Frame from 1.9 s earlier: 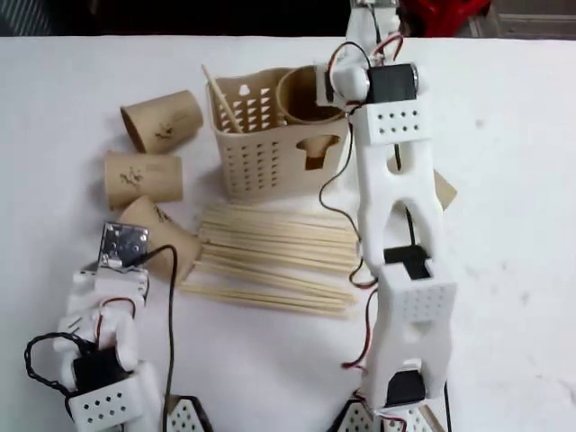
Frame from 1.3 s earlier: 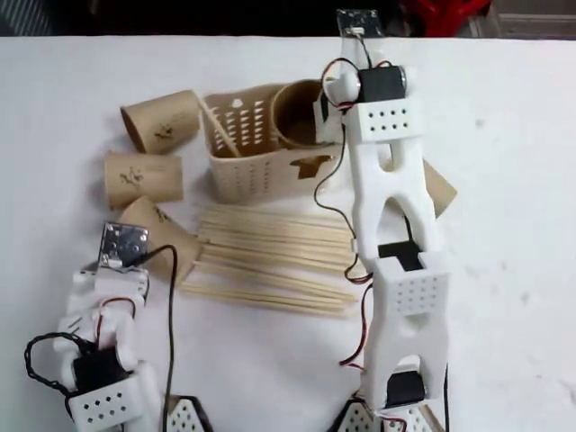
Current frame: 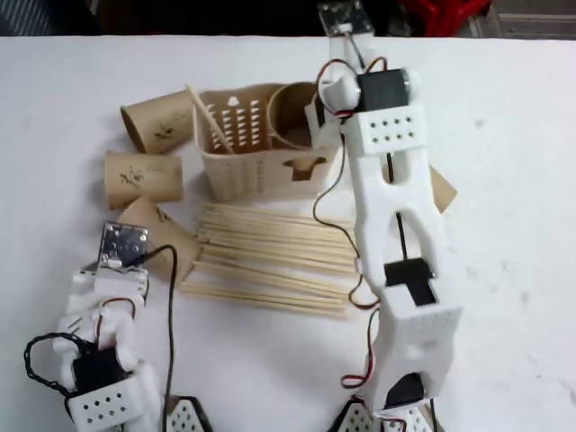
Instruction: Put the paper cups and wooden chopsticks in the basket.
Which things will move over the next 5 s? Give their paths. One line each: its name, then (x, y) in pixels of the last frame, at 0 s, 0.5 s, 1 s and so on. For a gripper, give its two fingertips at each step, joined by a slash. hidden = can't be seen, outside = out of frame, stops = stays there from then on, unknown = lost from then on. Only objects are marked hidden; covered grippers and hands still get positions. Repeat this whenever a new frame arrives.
brown paper cup: (301, 129) (300, 116) stops
brown paper cup: (415, 184) (415, 184) (415, 184) (415, 185) (414, 187) (440, 203) (465, 173) (398, 96) (339, 71) (321, 86) (304, 100)
right gripper: (321, 126)/(342, 123) (389, 121)/(414, 121) (387, 160)/(416, 162) (391, 161)/(413, 164) (395, 162)/(410, 167) (443, 182)/(454, 188) (482, 166)/(494, 171) (425, 109)/(438, 112) (368, 86)/(382, 87) (349, 92)/(362, 92) (330, 98)/(342, 96)

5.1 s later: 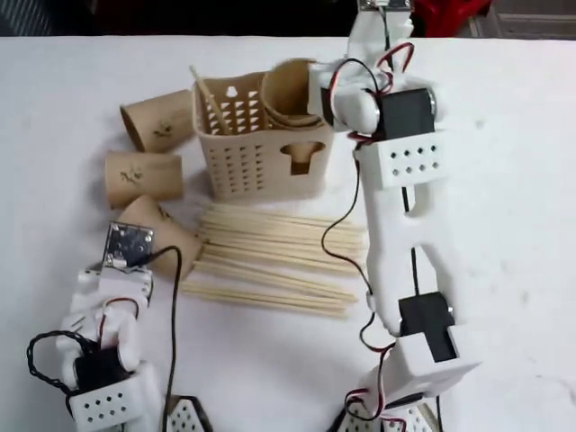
left gripper: (117, 301)/(128, 302) (102, 282)/(120, 287) (88, 262)/(111, 272) (82, 246)/(109, 262) (88, 235)/(116, 262) (94, 225)/(122, 261) (103, 232)/(125, 270) (79, 259)/(115, 299) (82, 231)/(122, 260) (86, 174)/(126, 193) (76, 110)/(120, 116)
right gripper: (326, 99)/(338, 97) (353, 170)/(367, 169) (380, 241)/(397, 240) (397, 288)/(414, 288) (399, 299)/(414, 298) (401, 311)/(414, 308) stops

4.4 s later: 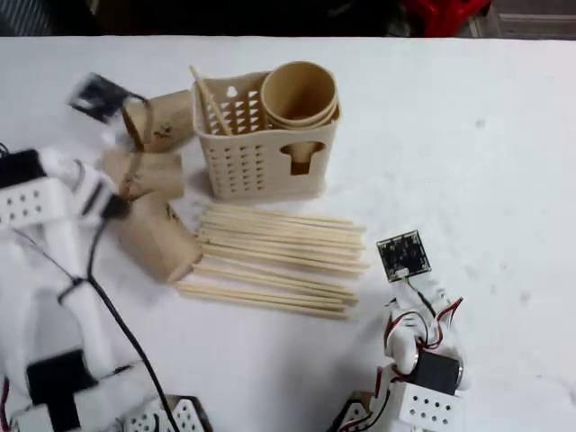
brown paper cup: (162, 121) (162, 121) (164, 121) (167, 120) (134, 124) (76, 95) (70, 25) (270, 41) hidden hidden (299, 101)
left gripper: (88, 186)/(128, 209) (78, 123)/(121, 132) (114, 123)/(146, 107) (140, 119)/(169, 97) (119, 113)/(138, 101) (79, 87)/(90, 85) (92, 47)/(104, 49) (272, 72)/(282, 77) (283, 88)/(299, 96) (292, 103)/(312, 113) (295, 116)/(315, 129)

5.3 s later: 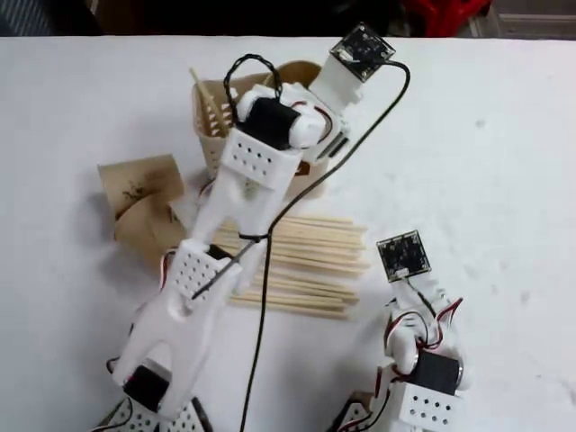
brown paper cup: (140, 184) (140, 184) (140, 184) (140, 184) (140, 184) (147, 180) (150, 171) (147, 159) (144, 147) (127, 160) (122, 161)
left gripper: (295, 124)/(315, 138) (286, 81)/(315, 95) (63, 115)/(92, 118) (34, 167)/(66, 171) (55, 180)/(86, 198) (91, 175)/(110, 193) (112, 168)/(124, 179) (118, 163)/(128, 172) (124, 158)/(133, 165) (107, 175)/(122, 186) (97, 173)/(112, 189)

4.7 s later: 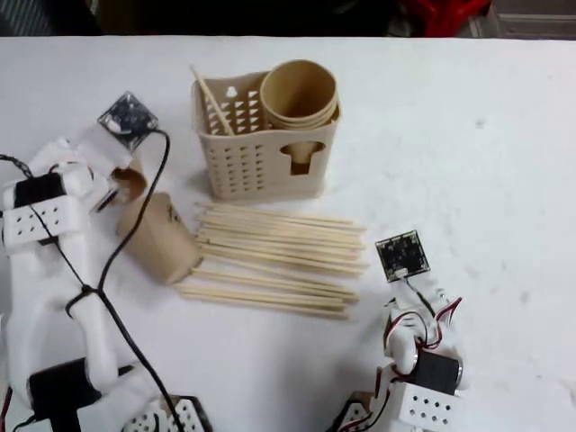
brown paper cup: (121, 166) (122, 162) (117, 160) (105, 143) (147, 114) (266, 104) (297, 104) (308, 91) (316, 80) (309, 87) (303, 95)
left gripper: (101, 182)/(117, 194) (99, 171)/(113, 184) (99, 161)/(112, 169) (86, 142)/(97, 147) (115, 123)/(125, 128) (233, 106)/(244, 112) (267, 100)/(278, 105) (275, 89)/(285, 94) (278, 80)/(289, 85) (272, 89)/(285, 95) (266, 98)/(281, 105)

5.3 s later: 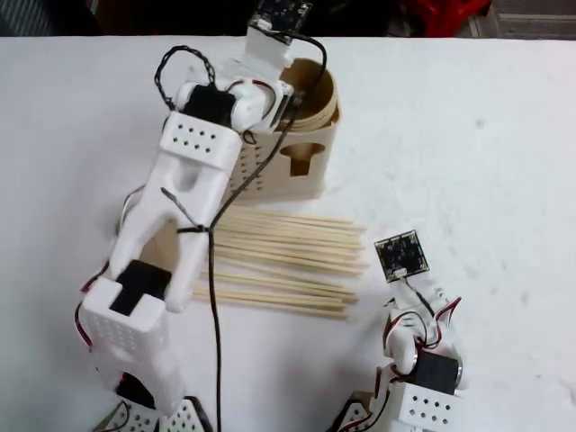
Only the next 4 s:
brown paper cup: (158, 239) (158, 239) (158, 239) (158, 239) (158, 239) (157, 241) (154, 243) (152, 246) (149, 249)
left gripper: (263, 104)/(279, 111) (199, 104)/(221, 110) (134, 104)/(163, 110) (109, 170)/(145, 177) (128, 201)/(163, 209) (138, 216)/(168, 220) (145, 224)/(172, 229) (153, 229)/(178, 237) (161, 234)/(185, 245)

